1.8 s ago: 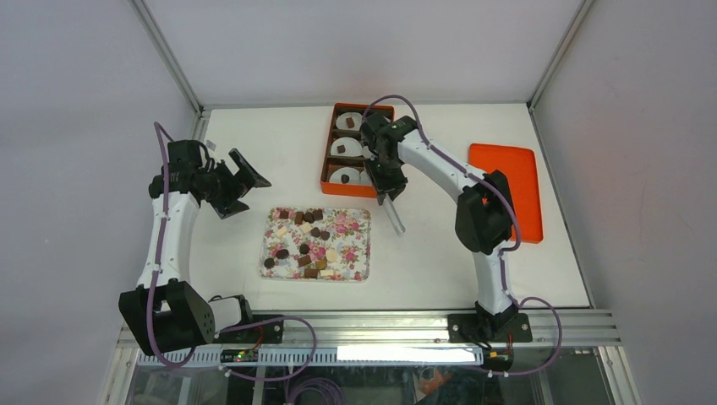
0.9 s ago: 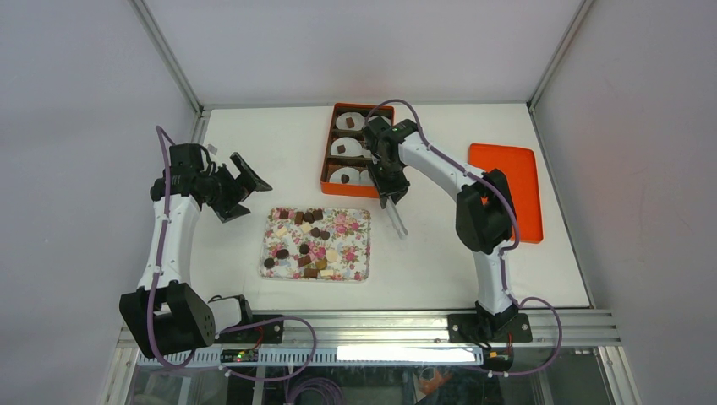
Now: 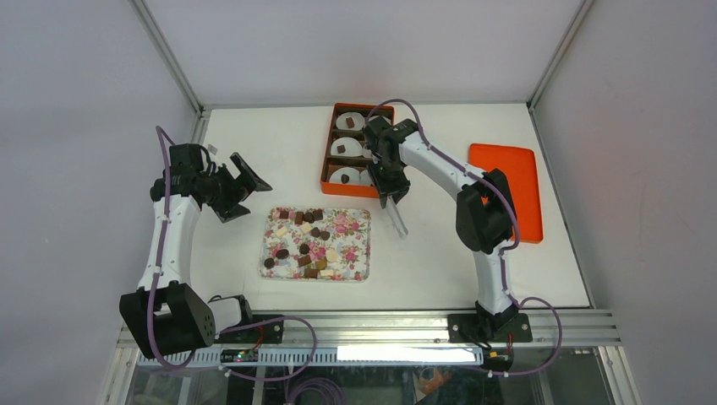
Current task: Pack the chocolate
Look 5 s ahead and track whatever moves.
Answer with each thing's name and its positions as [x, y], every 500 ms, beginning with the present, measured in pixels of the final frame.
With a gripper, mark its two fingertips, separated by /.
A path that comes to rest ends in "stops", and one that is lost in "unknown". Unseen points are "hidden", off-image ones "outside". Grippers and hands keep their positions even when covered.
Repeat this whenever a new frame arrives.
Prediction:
orange box lid: [504, 191] [504, 191] [504, 191] [504, 191] [504, 191] [499, 176] [492, 157] [463, 141] [389, 117] [364, 104] [384, 115]
metal tongs: [389, 201] [394, 198] [433, 206] [438, 210] stops
robot's left gripper: [248, 210]/[270, 187] [248, 210]/[270, 187] [249, 208]/[271, 186] [254, 206]/[275, 184] [274, 199]/[297, 180] [274, 199]/[297, 180] [274, 196]/[297, 177] [282, 185]/[302, 167] [305, 145]/[314, 134] [317, 128]/[315, 115] [321, 147]/[337, 160]
robot's right gripper: [385, 206]/[394, 203] [389, 200]/[397, 198] [432, 203]/[441, 204] [433, 198]/[461, 202] [462, 192]/[476, 195] [468, 196]/[468, 196] [472, 164]/[472, 164] [452, 134]/[452, 134] [391, 115]/[391, 115] [363, 100]/[363, 100] [377, 100]/[377, 100]

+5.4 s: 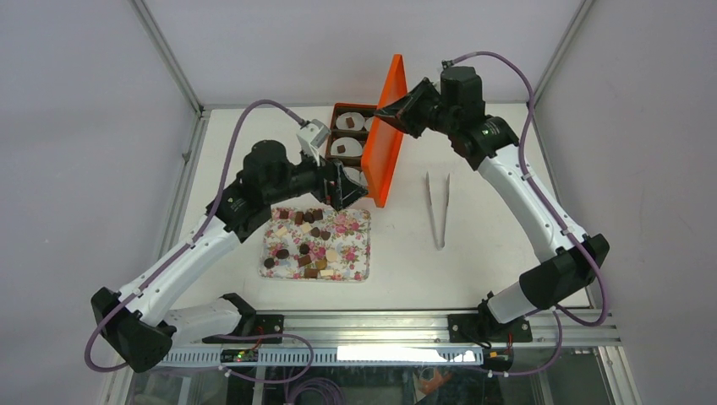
orange box lid: [384, 132] [387, 131] [385, 138] [383, 144] [374, 148] [364, 148] [355, 148] [348, 147] [337, 150] [332, 152] [351, 128]
robot's left gripper: [345, 171]/[368, 188] [359, 174]/[389, 191] [361, 165]/[385, 177] [365, 163]/[370, 165] [348, 159]/[353, 162] [339, 157]/[343, 161] [337, 154]/[341, 159] [339, 144]/[343, 148] [336, 140]/[340, 145] [334, 143]/[339, 148] [319, 133]/[349, 166]
robot's right gripper: [378, 113]/[378, 113] [382, 108]/[382, 108] [384, 113]/[384, 113] [384, 118]/[384, 118] [387, 99]/[397, 132] [375, 96]/[390, 126] [360, 115]/[377, 142] [384, 113]/[397, 145] [370, 109]/[379, 144] [352, 123]/[356, 137] [357, 126]/[358, 129]

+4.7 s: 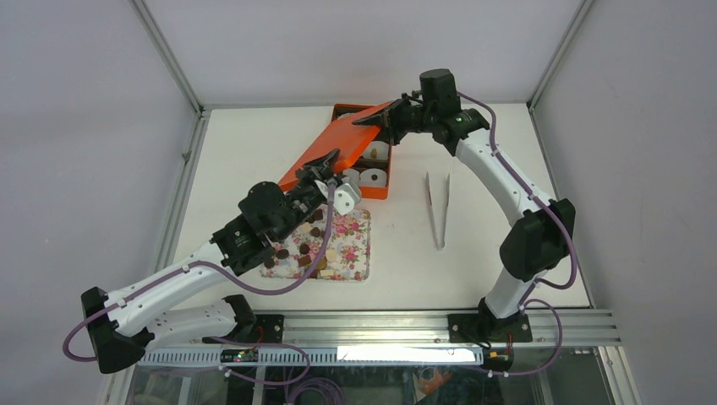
orange box lid: [336, 147] [361, 116] [369, 109] [356, 125] [349, 127] [352, 130] [355, 132] [354, 136] [354, 140] [356, 143] [357, 144]
robot's left gripper: [338, 148]/[341, 153] [315, 145]/[345, 182] [269, 142]/[305, 158] [276, 148]/[299, 134] [289, 148]/[309, 134] [298, 149]/[316, 134] [311, 154]/[328, 139] [313, 154]/[329, 140] [316, 157]/[331, 143] [321, 162]/[335, 148] [322, 162]/[336, 148]
robot's right gripper: [353, 127]/[354, 129] [371, 107]/[372, 110] [379, 95]/[381, 97] [364, 111]/[365, 113] [357, 113]/[358, 115] [365, 117]/[366, 119] [367, 118]/[368, 119] [365, 125]/[366, 126] [366, 126]/[367, 128] [370, 132]/[375, 142] [379, 133]/[391, 147]

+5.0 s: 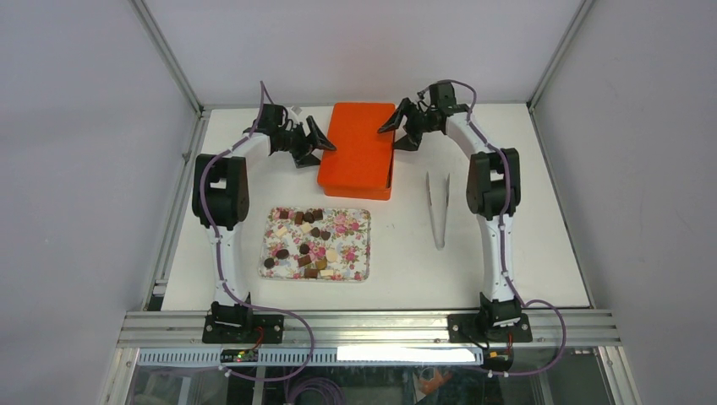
robot's left gripper: [322, 162]/[336, 148] [326, 163]/[340, 150] [330, 162]/[346, 149] [331, 162]/[347, 149] [328, 160]/[346, 147] [326, 161]/[345, 149] [324, 161]/[343, 150] [320, 158]/[341, 147] [322, 157]/[341, 147] [328, 155]/[346, 145] [335, 148]/[352, 138]
robot's right gripper: [379, 132]/[391, 147] [384, 136]/[401, 149] [382, 141]/[397, 156] stops

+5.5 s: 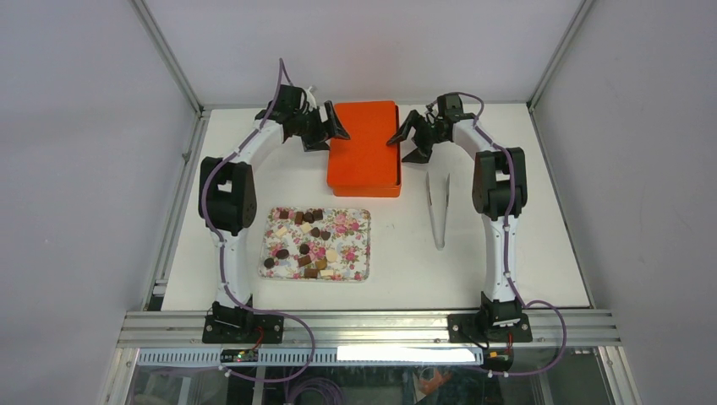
robot's left gripper: [329, 147]/[349, 137] [326, 148]/[344, 137] [329, 152]/[344, 143] [331, 152]/[345, 143] [335, 150]/[344, 143] [335, 148]/[346, 141] [333, 150]/[347, 141] [329, 149]/[345, 138] [319, 134]/[338, 123] [316, 156]/[335, 145] [312, 149]/[332, 138]
robot's right gripper: [388, 144]/[402, 160] [389, 143]/[403, 158] [389, 143]/[403, 159] [388, 142]/[403, 158] [389, 144]/[403, 160] [390, 147]/[403, 161] [395, 148]/[413, 162] [401, 118]/[402, 119] [395, 114]/[395, 114] [394, 111]/[394, 112] [398, 92]/[399, 93]

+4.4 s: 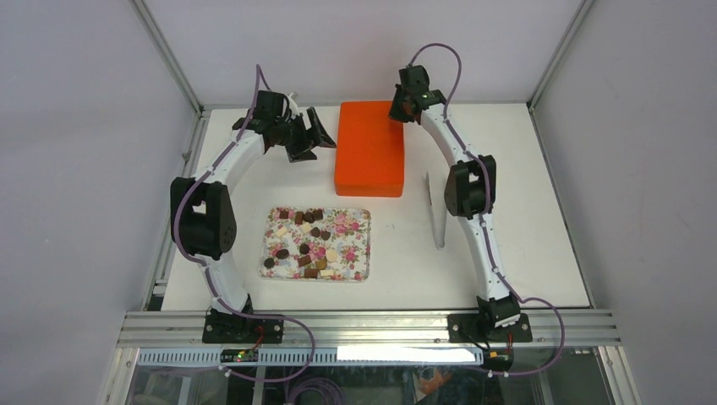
orange box lid: [370, 143] [370, 143] [370, 143] [370, 143] [370, 143] [370, 143] [370, 143] [370, 143] [369, 143] [374, 147] [386, 153]
orange chocolate box: [370, 150] [370, 150] [370, 150] [370, 150] [370, 150] [370, 150] [370, 150] [370, 150] [369, 150] [373, 154] [386, 160]
robot's left gripper: [316, 156]/[335, 145] [312, 148]/[332, 137] [312, 158]/[332, 147] [311, 158]/[331, 147] [334, 191]/[356, 179] [335, 194]/[355, 181] [325, 180]/[344, 166] [326, 182]/[344, 168] [331, 188]/[347, 173] [329, 186]/[345, 171] [329, 169]/[345, 155]
robot's right gripper: [393, 117]/[393, 117] [398, 90]/[399, 90] [400, 104]/[401, 104] [397, 89]/[409, 93] [398, 99]/[418, 108] [395, 131]/[407, 139] [402, 157]/[409, 163] [398, 168]/[406, 175] [398, 168]/[402, 173] [392, 176]/[395, 179] [376, 194]/[384, 202]

